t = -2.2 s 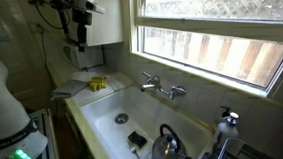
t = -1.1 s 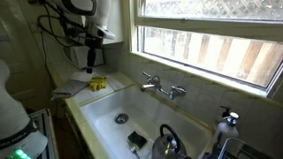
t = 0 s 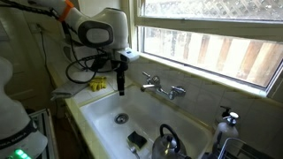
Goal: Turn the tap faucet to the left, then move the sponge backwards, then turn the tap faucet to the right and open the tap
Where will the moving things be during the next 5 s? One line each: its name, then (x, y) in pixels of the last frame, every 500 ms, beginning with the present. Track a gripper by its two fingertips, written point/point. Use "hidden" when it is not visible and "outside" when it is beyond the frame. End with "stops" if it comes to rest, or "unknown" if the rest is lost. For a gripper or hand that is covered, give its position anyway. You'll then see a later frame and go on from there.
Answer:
gripper: (122, 95)/(122, 86) (122, 95)/(122, 86) (129, 99)/(128, 89) (130, 109)/(128, 98) (130, 116)/(128, 105) (130, 116)/(129, 104) (138, 113)/(132, 103) (143, 94)/(134, 88) (148, 90)/(137, 85) (145, 94)/(135, 89) (142, 92)/(134, 85)

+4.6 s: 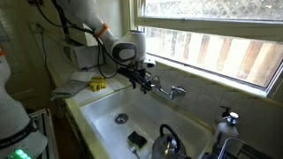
gripper: (145, 94)/(135, 89) (141, 91)/(134, 83) (140, 85)/(136, 78) (138, 86)/(134, 78) (128, 99)/(123, 91) (135, 117)/(129, 109) (137, 132)/(130, 122) (138, 139)/(133, 129) (139, 141)/(137, 133) (142, 131)/(142, 130) (143, 127)/(142, 125)

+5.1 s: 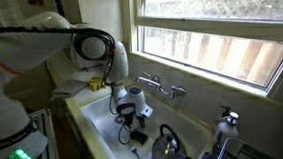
green and yellow sponge: (138, 139) (138, 140) (138, 141) (138, 142) (138, 142) (138, 141) (139, 138) (140, 134) (141, 131) stops
gripper: (142, 128)/(142, 125) (140, 134)/(138, 125) (139, 134)/(138, 124) (137, 139)/(137, 128) (137, 141)/(138, 134) (139, 135)/(139, 134) (140, 132)/(140, 131) (143, 126)/(143, 126) (143, 123)/(143, 123) (144, 124)/(144, 121) (141, 127)/(141, 117)

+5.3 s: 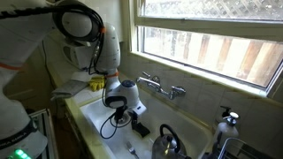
gripper: (134, 129)/(135, 118) (127, 126)/(127, 114) (126, 112)/(125, 101) (125, 96)/(123, 86) (132, 83)/(129, 73) (140, 81)/(136, 72) (144, 85)/(140, 77) (143, 88)/(140, 80) (142, 91)/(140, 82) (142, 95)/(140, 86) (143, 96)/(140, 88)

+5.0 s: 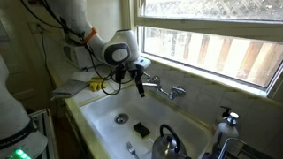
gripper: (143, 96)/(140, 88) (143, 97)/(140, 89) (143, 99)/(140, 91) (137, 103)/(134, 93) (135, 98)/(132, 88) (133, 85)/(132, 74) (137, 72)/(135, 62) (139, 72)/(138, 63) (140, 74)/(141, 66) (141, 76)/(143, 68) (142, 78)/(144, 70)

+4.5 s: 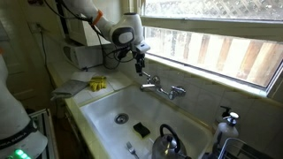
gripper: (141, 76)/(143, 68) (142, 78)/(144, 70) (144, 79)/(146, 71) (146, 78)/(147, 70) (144, 80)/(144, 73) (144, 80)/(144, 73) (146, 80)/(146, 73) (145, 79)/(146, 72) (144, 79)/(145, 73) (143, 77)/(144, 74) (142, 77)/(142, 74)

